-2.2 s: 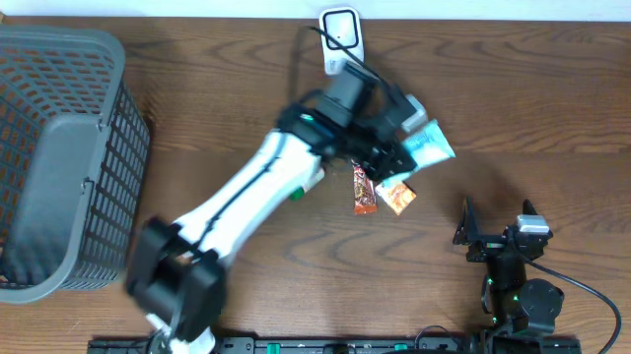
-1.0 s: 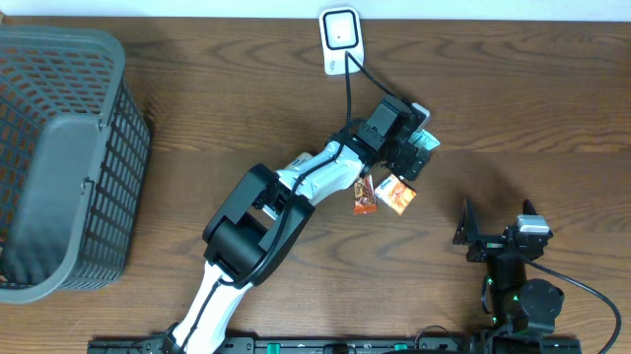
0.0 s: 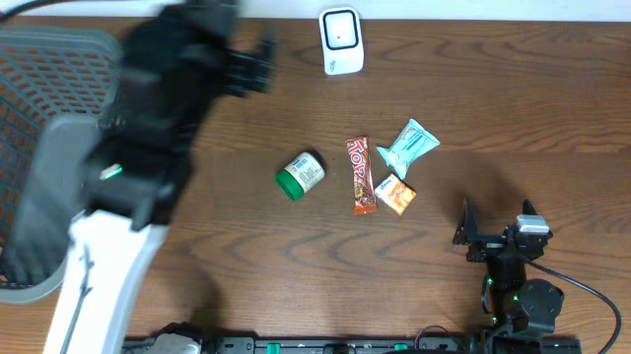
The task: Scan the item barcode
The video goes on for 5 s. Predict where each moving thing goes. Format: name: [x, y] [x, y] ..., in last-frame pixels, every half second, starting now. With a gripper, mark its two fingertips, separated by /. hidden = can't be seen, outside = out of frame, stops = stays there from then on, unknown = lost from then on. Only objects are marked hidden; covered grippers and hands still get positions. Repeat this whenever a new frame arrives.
robot's left gripper: [191, 4]/[262, 26] [19, 31]/[112, 33] [4, 66]/[104, 67] outside/[70, 154] outside/[44, 196] outside/[32, 239] outside outside outside/[100, 330] outside/[91, 334] outside/[92, 332]

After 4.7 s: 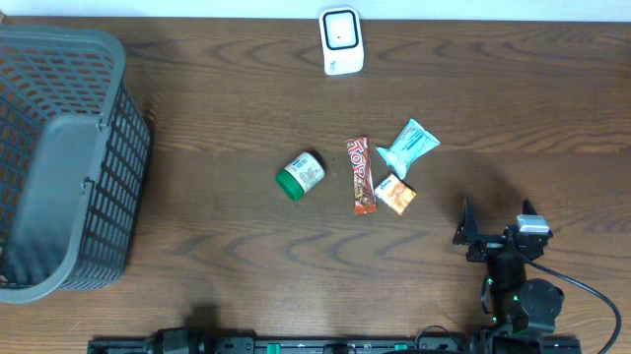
robot's left gripper: outside/[91, 334] outside/[92, 332] outside/[96, 325] [19, 287]/[127, 286] [82, 260]/[165, 259] [98, 269]/[175, 268] stops
robot's right gripper: [470, 199]/[524, 200] [470, 199]/[524, 200] [472, 198]/[526, 200] [468, 195]/[523, 193] [483, 159]/[544, 156] [460, 134]/[511, 134] [429, 164]/[476, 182] [389, 164]/[434, 185] [382, 185]/[424, 207] [377, 176]/[418, 198] [379, 188]/[411, 205]

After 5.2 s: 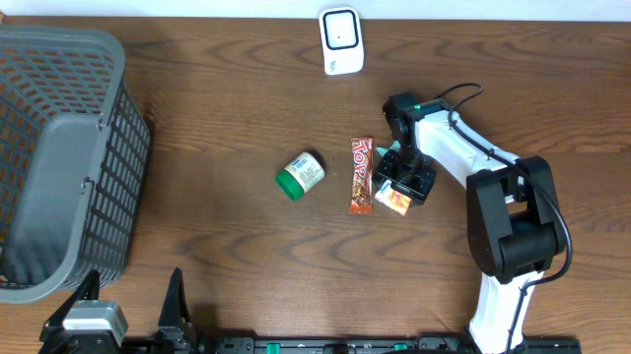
small orange and white packet: [393, 198] [380, 197] [366, 196] [353, 196] [346, 181] [345, 153] [351, 114] [360, 49] [354, 40] [338, 110] [338, 112]
robot's right gripper: [383, 189]/[410, 203] [370, 198]/[397, 211] [371, 198]/[395, 212] [345, 186]/[362, 208] [338, 171]/[349, 194] [340, 151]/[349, 163] [345, 111]/[360, 119] [349, 48]/[377, 49] [344, 17]/[373, 19] [330, 39]/[364, 40] [326, 77]/[360, 79]

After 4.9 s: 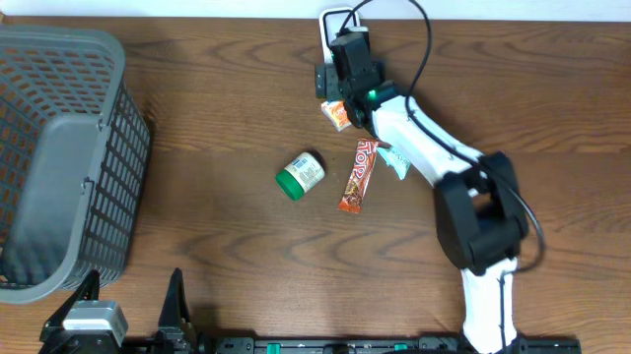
small orange and white packet: [338, 112] [337, 114] hidden hidden hidden hidden hidden [352, 138] hidden hidden hidden
robot's right gripper: [324, 72]/[364, 72] [321, 87]/[362, 103] [318, 87]/[352, 114] [318, 98]/[350, 127] [329, 110]/[343, 123] [360, 140]/[361, 140] [349, 165]/[363, 171] [336, 130]/[381, 140] [357, 142]/[370, 145] [337, 140]/[380, 149] [336, 140]/[378, 149]

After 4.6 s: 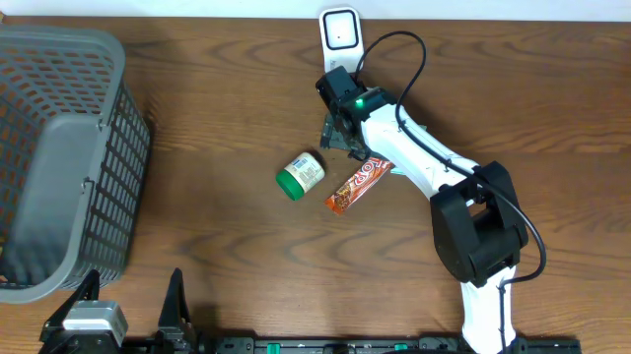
small orange and white packet: hidden hidden hidden hidden [342, 151] [325, 161] [312, 140] [307, 121] [303, 102] [302, 83] [310, 61]
robot's right gripper: [336, 137]/[380, 146] [337, 139]/[379, 148] [350, 142]/[374, 146] [352, 169]/[372, 170] [333, 157]/[353, 159] [323, 170]/[328, 166] [316, 156]/[310, 142] [314, 146]/[307, 130] [314, 139]/[310, 127] [299, 76]/[309, 79] outside/[303, 8]

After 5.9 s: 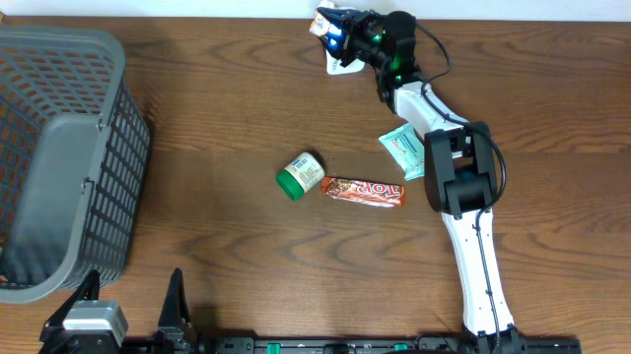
small orange and white packet: [323, 22] [324, 22] [337, 26] [347, 16] hidden hidden hidden hidden [626, 190] hidden hidden
robot's right gripper: [321, 11]/[317, 25] [322, 15]/[320, 26] [341, 19]/[339, 31] outside/[344, 11] outside [587, 62]/[597, 74] outside outside [588, 75]/[617, 123] [441, 108]/[479, 129] [417, 163]/[442, 187]

